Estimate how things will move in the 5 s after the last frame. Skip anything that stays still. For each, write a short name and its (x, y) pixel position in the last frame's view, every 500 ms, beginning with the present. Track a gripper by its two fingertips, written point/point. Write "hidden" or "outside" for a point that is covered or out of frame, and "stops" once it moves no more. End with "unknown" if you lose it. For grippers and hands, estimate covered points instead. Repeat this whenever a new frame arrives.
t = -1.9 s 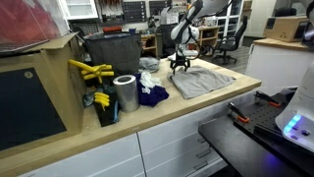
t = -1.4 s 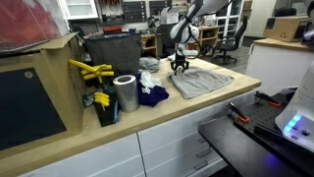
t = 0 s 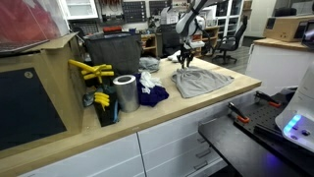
gripper: (188, 67)/(183, 68) (188, 62)/(188, 62) (196, 66)/(195, 66) (196, 69)/(196, 69) (197, 68)/(196, 68) (199, 68)/(199, 68) (198, 68)/(198, 68) (203, 67)/(202, 67) (195, 67)/(195, 67) (195, 70)/(195, 70) (202, 69)/(202, 69)

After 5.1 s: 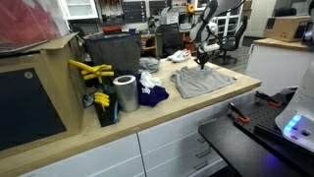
gripper: (202, 69)/(202, 69) (198, 66)/(198, 66) (190, 66)/(190, 66) (184, 71)/(184, 71) (180, 74)/(180, 74) (178, 75)/(178, 75) (176, 74)/(176, 74) (173, 76)/(173, 76) (167, 75)/(167, 75) (168, 71)/(167, 71) (170, 75)/(170, 75)

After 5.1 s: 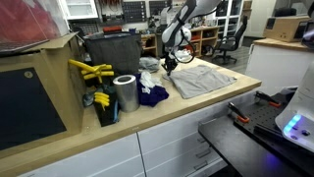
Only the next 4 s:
grey towel: (200, 81) (200, 81) (200, 81) (199, 81) (197, 81) (192, 81) stops
gripper: (169, 75)/(169, 75) (165, 77)/(165, 77) (165, 77)/(165, 77) (162, 78)/(162, 78) (156, 78)/(156, 78) (164, 62)/(158, 62) (187, 47)/(176, 49) (201, 44)/(191, 46) (218, 42)/(208, 46)

